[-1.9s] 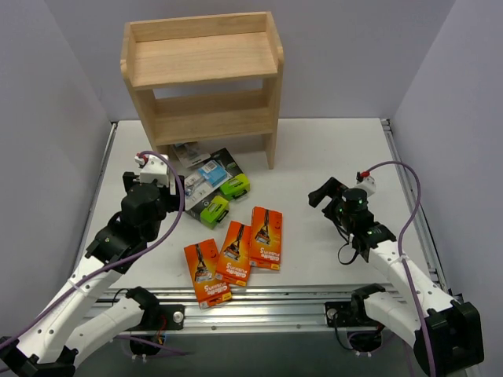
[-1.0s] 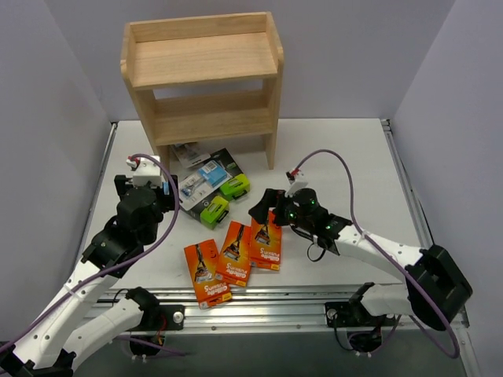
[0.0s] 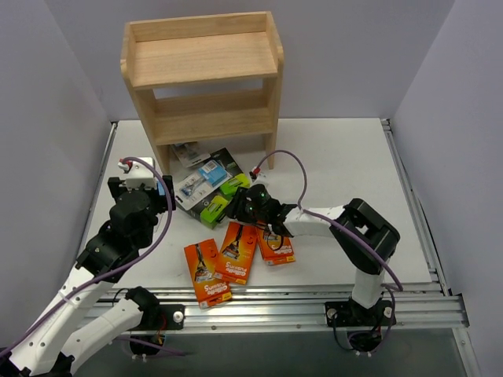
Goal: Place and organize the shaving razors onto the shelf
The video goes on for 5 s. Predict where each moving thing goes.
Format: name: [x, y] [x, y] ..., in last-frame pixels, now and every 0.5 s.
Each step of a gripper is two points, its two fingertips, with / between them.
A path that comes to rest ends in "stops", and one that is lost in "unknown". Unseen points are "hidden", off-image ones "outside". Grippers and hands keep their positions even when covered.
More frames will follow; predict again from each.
black and green razor box: [204, 203] [204, 203] [204, 202] [226, 210] [230, 211] [235, 211] stops
orange razor pack: [273, 235] [273, 235] [273, 235] [275, 235] [281, 236] stops
right gripper: [226, 213]/[235, 219] [222, 216]/[227, 221] [221, 216]/[224, 219] [222, 196]/[225, 200] [225, 193]/[229, 197] [234, 192]/[237, 196] [230, 186]/[247, 192] [226, 187]/[252, 193] [222, 191]/[253, 196] [219, 194]/[251, 199] [224, 200]/[252, 206]

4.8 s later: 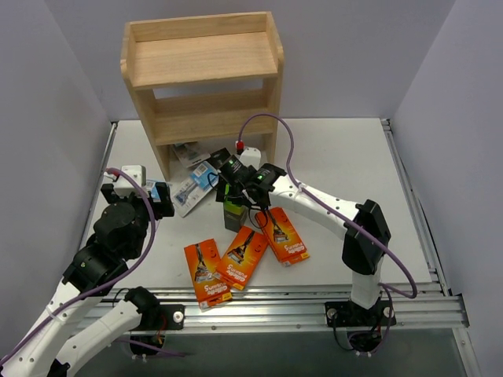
black and green razor box: [235, 211] [242, 212] [231, 181] [230, 130] [240, 69] [240, 55] [234, 57] [233, 57] stops
left gripper: [107, 185]/[160, 184] [107, 185]/[160, 184] [105, 187]/[159, 185] [103, 189]/[157, 186] [103, 191]/[157, 187] [109, 190]/[163, 187] [113, 189]/[166, 187] stops
right gripper: [219, 199]/[249, 203] [234, 203]/[256, 210] [232, 178]/[249, 189] [237, 135]/[251, 152] [247, 79]/[258, 103] [240, 63]/[247, 87] [228, 61]/[237, 89] [229, 71]/[245, 98] [237, 81]/[255, 107] [255, 93]/[270, 112] [257, 95]/[271, 112]

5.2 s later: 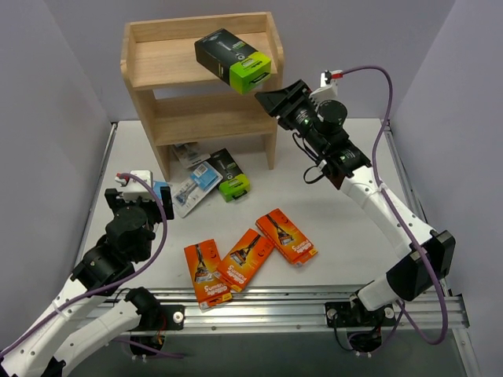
black and green razor box: [233, 60] [233, 60] [233, 60] [233, 60] [232, 60] [228, 60] [212, 59] [197, 57] [188, 54] [177, 55] [170, 57]
right gripper: [255, 94]/[270, 112] [255, 86]/[266, 102] [255, 80]/[262, 91] [257, 77]/[261, 85] [258, 75]/[261, 81] [250, 77]/[253, 81] [224, 80]/[226, 84] [192, 81]/[194, 85] [172, 79]/[174, 83] [162, 82]/[164, 85] [156, 92]/[167, 104]

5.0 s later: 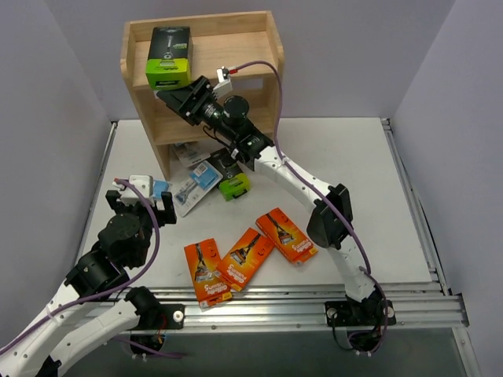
black and green razor box: [170, 57] [169, 59] [169, 59] [169, 59] [169, 59] [169, 56] [165, 51] [148, 47] [143, 47] stops
left gripper: [112, 192]/[167, 193] [107, 182]/[164, 184] [106, 112]/[173, 120] [136, 27]/[198, 42] [156, 18]/[209, 39] [156, 16]/[207, 39] [158, 16]/[208, 39] [145, 23]/[194, 38] [138, 26]/[187, 37] [128, 20]/[180, 29] [123, 15]/[178, 22]
right gripper: [156, 93]/[167, 105] [198, 97]/[211, 114] [233, 174]/[250, 188] [242, 233]/[259, 242] [242, 244]/[261, 251] [240, 249]/[259, 255] [239, 251]/[257, 256] [236, 250]/[255, 254] stops

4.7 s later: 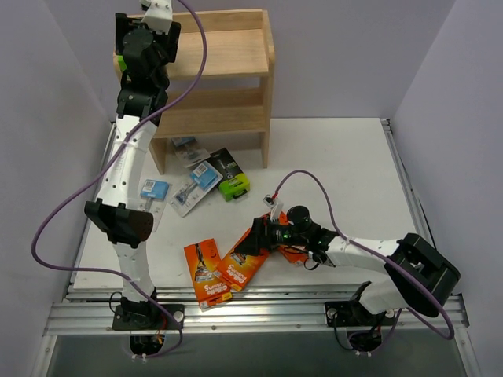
left gripper: [122, 14]/[176, 23] [123, 15]/[180, 21] [43, 81]/[121, 77] [62, 123]/[132, 119] [82, 165]/[143, 160] [95, 192]/[151, 186] stops
right gripper: [234, 251]/[254, 254] [234, 251]/[255, 257] [235, 239]/[252, 247] [235, 223]/[248, 231] [235, 208]/[245, 216] [236, 195]/[243, 203] [237, 191]/[240, 196] [237, 191]/[240, 195] [237, 191]/[239, 194] [237, 187]/[239, 190] [237, 182]/[239, 185]

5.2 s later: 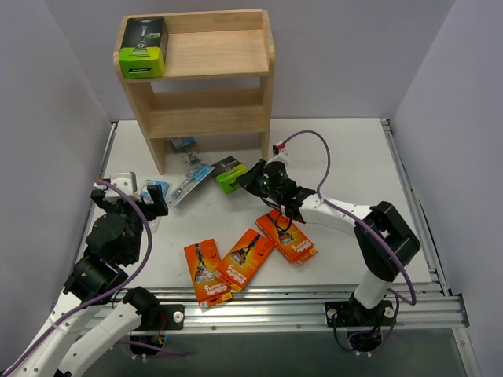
black and green razor box: [229, 174] [226, 185] [235, 197] [237, 199] [238, 199] [239, 199] stops
right gripper: [237, 179]/[239, 183] [228, 185]/[230, 188] [229, 181]/[232, 185] [230, 182]/[233, 187] [229, 178]/[238, 183] [228, 173]/[244, 179] [222, 178]/[252, 180] [221, 189]/[257, 189] [219, 192]/[255, 191] [214, 188]/[252, 186] [213, 186]/[253, 183]

